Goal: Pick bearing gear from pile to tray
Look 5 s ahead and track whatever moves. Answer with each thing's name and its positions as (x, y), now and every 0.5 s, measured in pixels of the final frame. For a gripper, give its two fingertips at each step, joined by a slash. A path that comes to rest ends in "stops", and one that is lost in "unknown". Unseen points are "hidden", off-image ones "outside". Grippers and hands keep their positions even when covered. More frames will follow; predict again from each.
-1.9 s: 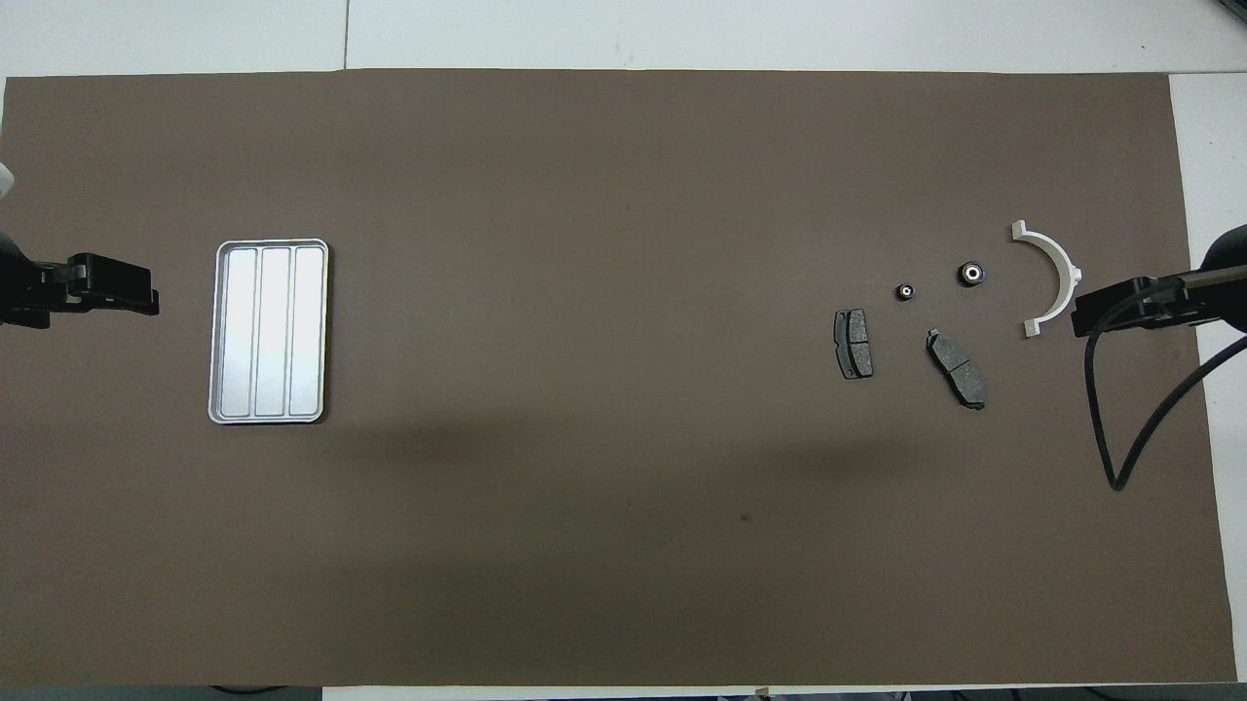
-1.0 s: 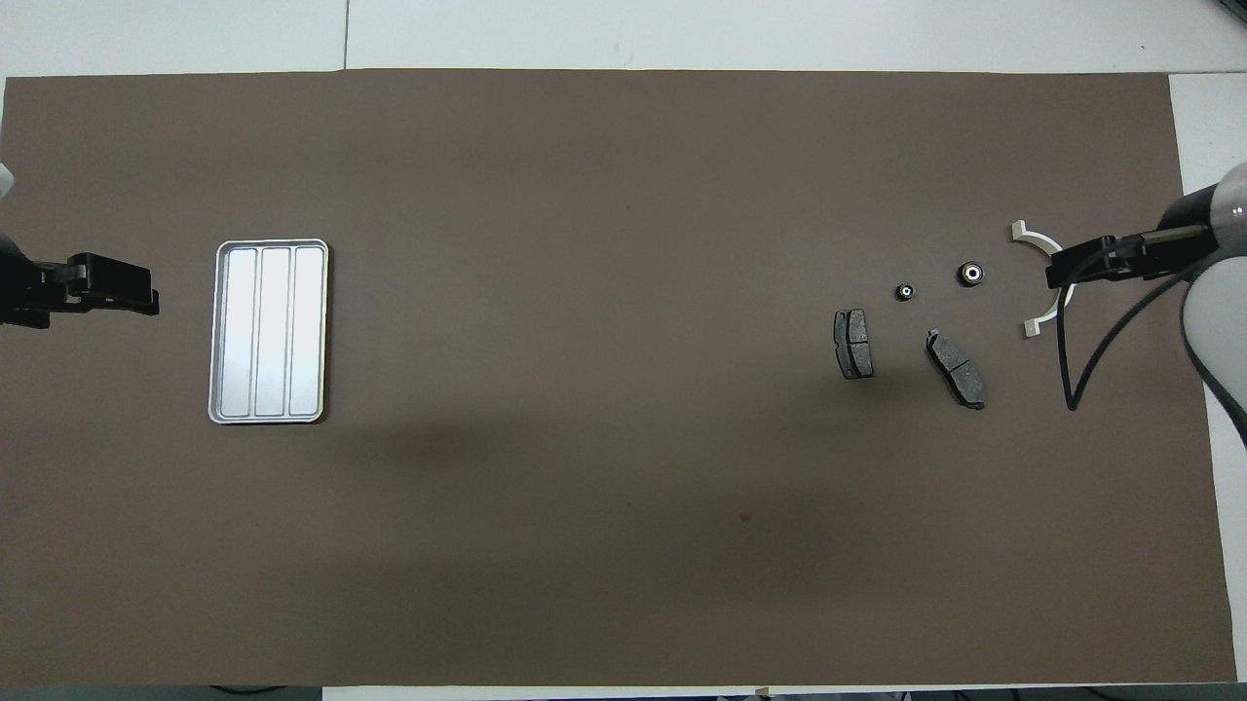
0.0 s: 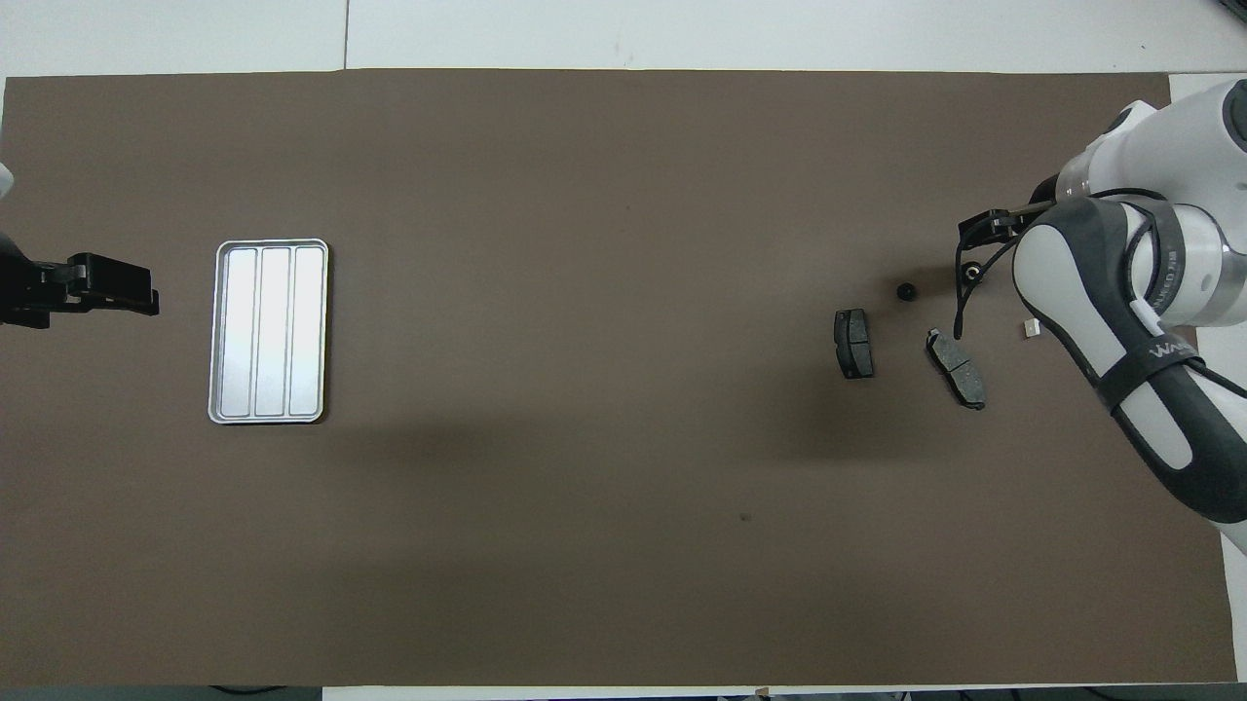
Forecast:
robot's right gripper: (1041, 231)/(970, 240) (1010, 240)/(944, 250) (1001, 253)/(937, 265) (992, 259)/(952, 268) (983, 260)/(960, 265) (992, 204)/(965, 209) (773, 230)/(743, 231) (621, 324)/(594, 325) (622, 343)/(597, 343) (622, 351)/(599, 352) (673, 315)/(610, 321)

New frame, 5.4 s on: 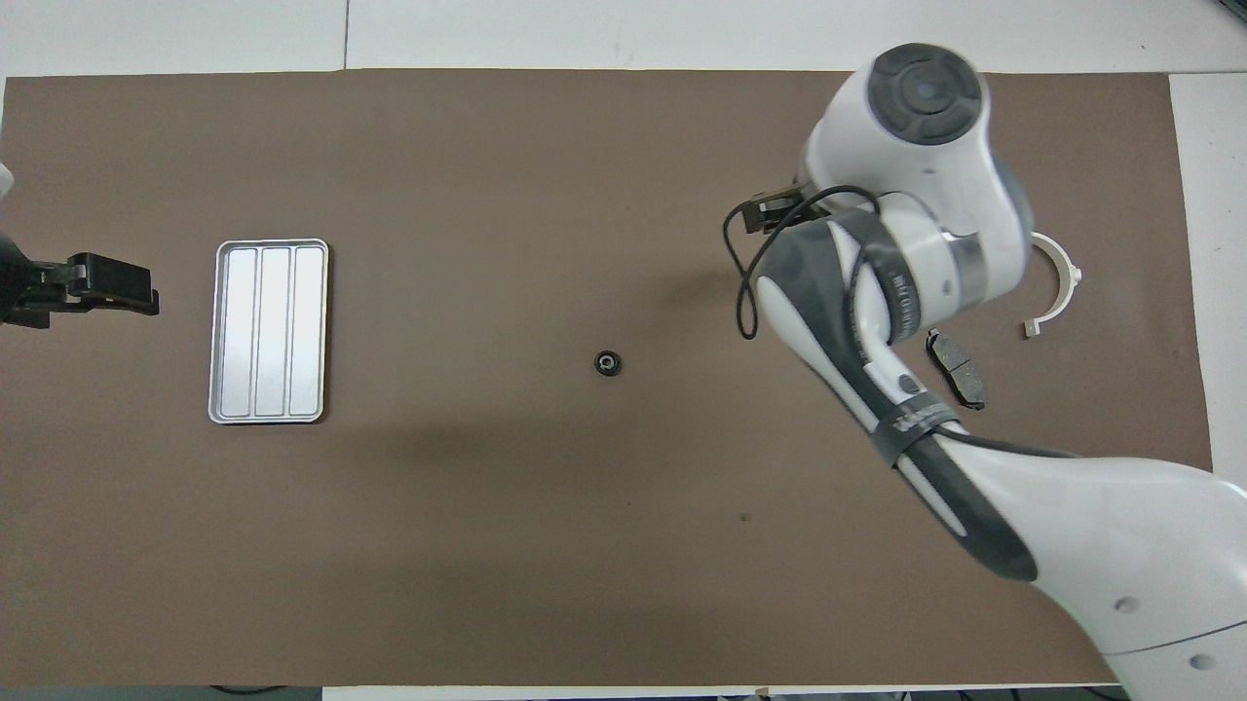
larger black bearing gear: (608, 362) (608, 362) (608, 362) (608, 362) (608, 362) (608, 362) (608, 362) hidden hidden (516, 337) (402, 341)
robot's left gripper: (146, 301)/(42, 315) (151, 298)/(48, 315) (252, 306)/(157, 336) (434, 290)/(361, 335) (576, 295)/(520, 339) (628, 311)/(576, 354) (626, 332)/(575, 374) (621, 341)/(578, 375) (609, 352)/(591, 367) (577, 335)/(558, 351) (403, 329)/(379, 342)
robot's right gripper: (847, 206)/(771, 223) (973, 226)/(899, 244) (982, 266)/(911, 281) (961, 281)/(893, 296) (947, 289)/(882, 304) (939, 287)/(881, 301) (933, 284)/(878, 297) (914, 281)/(896, 286) (924, 261)/(907, 265) (963, 210)/(944, 214) (844, 201)/(825, 205)

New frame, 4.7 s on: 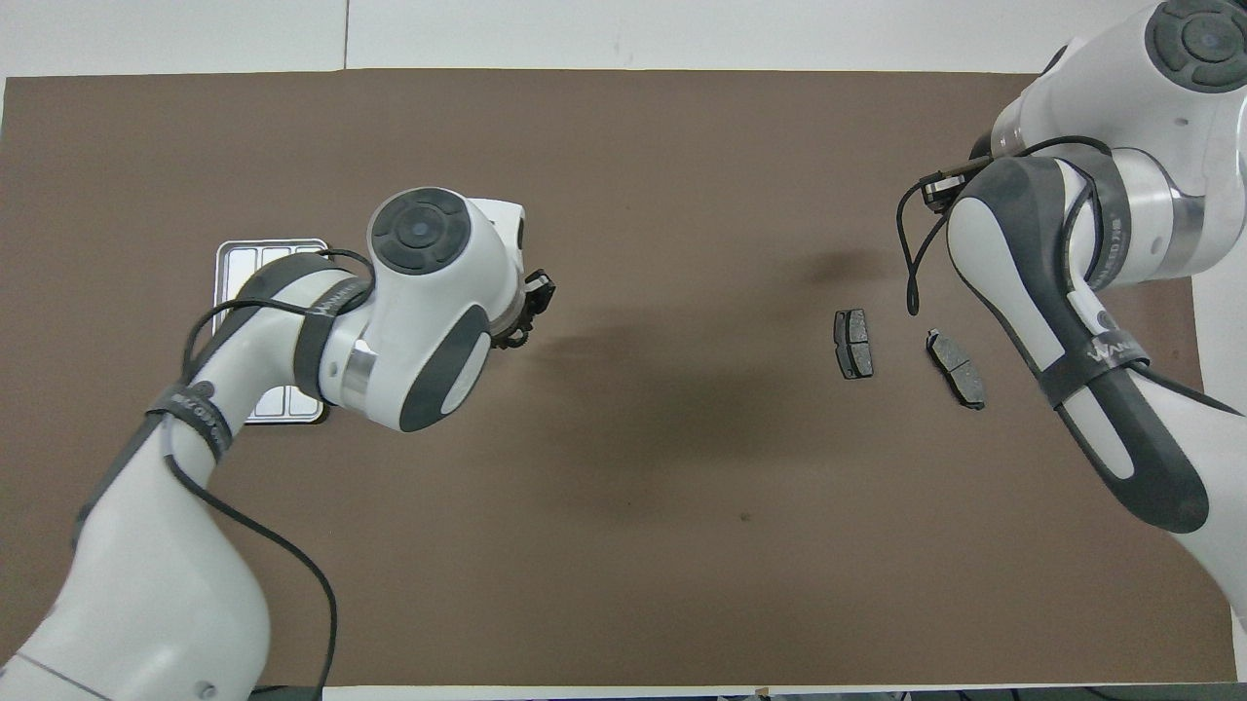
larger black bearing gear: (516, 337) (349, 344) (287, 357) (271, 363) (275, 367) (277, 368) (277, 368) hidden hidden (277, 368) (277, 368)
robot's left gripper: (520, 322)/(500, 337) (348, 331)/(323, 342) (279, 346)/(254, 354) (277, 353)/(253, 360) (284, 358)/(260, 365) (289, 356)/(255, 366) (311, 314)/(250, 339) (479, 299)/(424, 336) (600, 300)/(554, 332) (608, 326)/(568, 353) (601, 324)/(567, 348)
robot's right gripper: (958, 199)/(939, 203) (740, 223)/(720, 227) (595, 297)/(576, 300) (593, 306)/(576, 307) (601, 320)/(582, 322) (676, 260)/(605, 263) (985, 145)/(903, 170) (1169, 161)/(1065, 186) (1173, 277)/(1068, 291) (1158, 278)/(1053, 292) (1163, 292)/(1059, 306)

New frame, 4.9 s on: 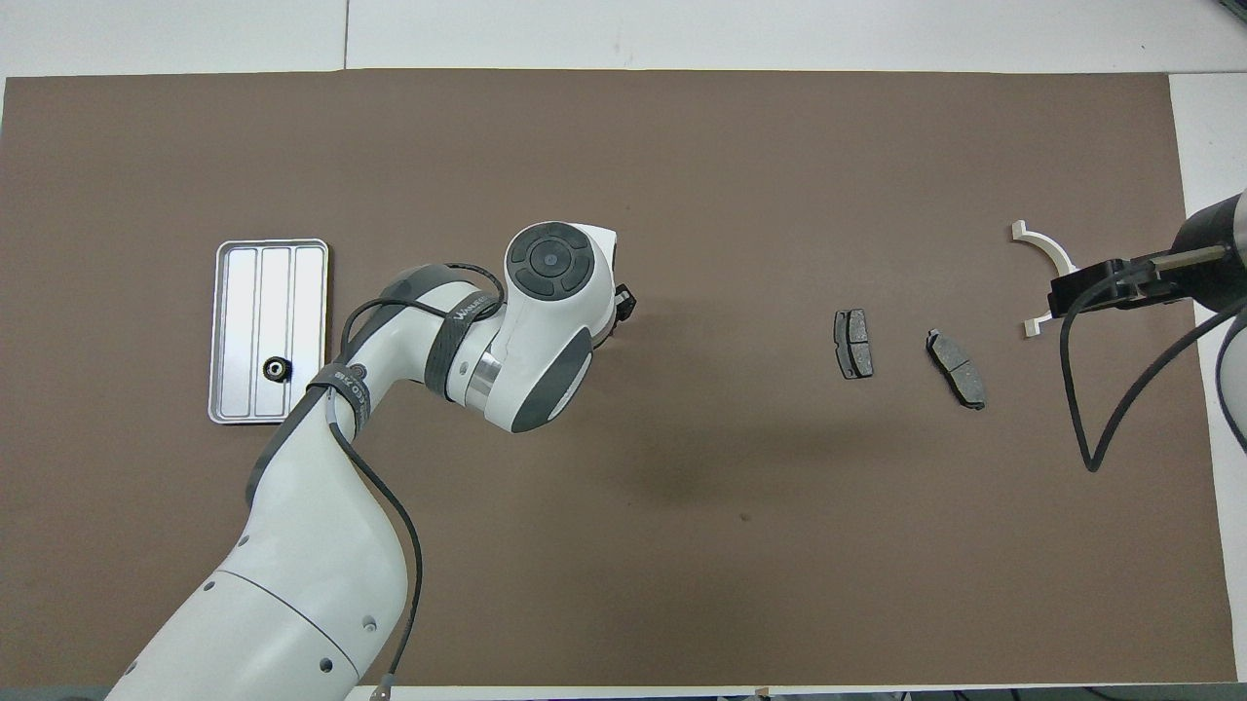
smaller black bearing gear: hidden hidden hidden hidden (429, 288) (301, 304) (259, 308) (243, 308) (247, 302) stops
robot's left gripper: (604, 326)/(569, 350) (597, 318)/(564, 342) (590, 324)/(577, 335) (571, 310)/(559, 321) (447, 279)/(432, 290) (299, 296)/(281, 303) (262, 311)/(245, 317) (239, 301)/(222, 307) (249, 296)/(232, 301) (256, 296)/(240, 301) (267, 294)/(223, 307)

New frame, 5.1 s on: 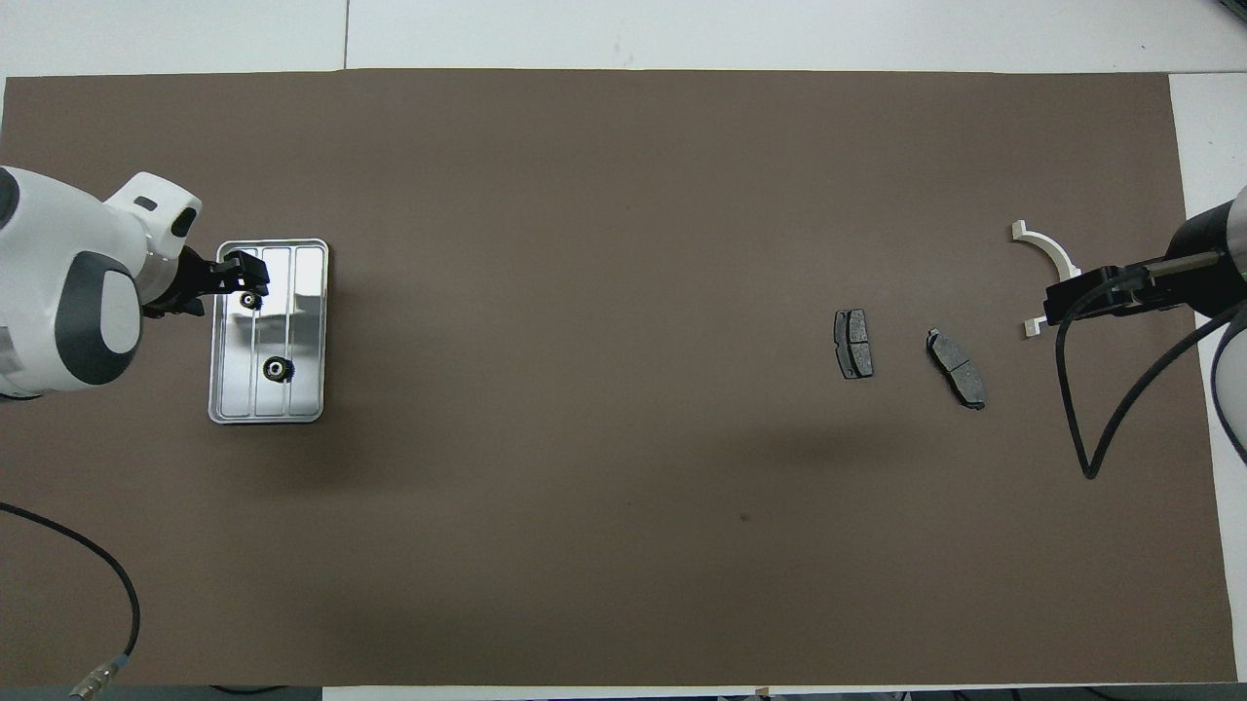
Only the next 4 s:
robot's left gripper: (256, 286)/(198, 304) (127, 301)/(43, 333) (104, 349)/(7, 375) (144, 329)/(51, 351) (134, 308)/(39, 330) stops

